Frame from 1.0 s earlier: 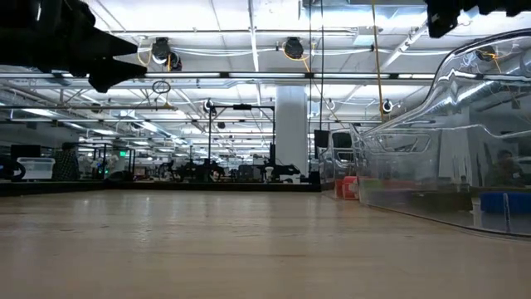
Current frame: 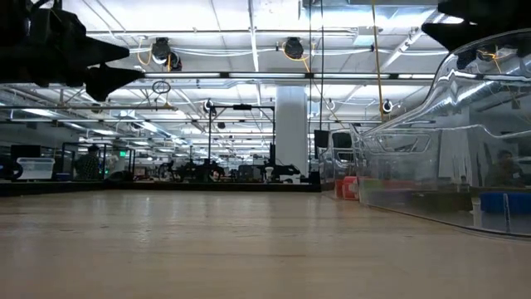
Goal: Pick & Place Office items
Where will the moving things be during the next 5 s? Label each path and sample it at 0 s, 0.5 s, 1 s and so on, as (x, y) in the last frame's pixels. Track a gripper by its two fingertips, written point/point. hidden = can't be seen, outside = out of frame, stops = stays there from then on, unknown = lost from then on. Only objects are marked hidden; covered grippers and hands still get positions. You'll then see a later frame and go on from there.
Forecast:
robot's left gripper: (142, 73)/(129, 52) (142, 81)/(126, 61) (142, 81)/(127, 61) (141, 84)/(125, 64) (141, 83)/(123, 63) (142, 79)/(126, 68) stops
robot's right gripper: (442, 6)/(427, 25) (424, 36)/(416, 51) (418, 55)/(410, 68) (422, 44)/(411, 56) (423, 66)/(412, 75) stops

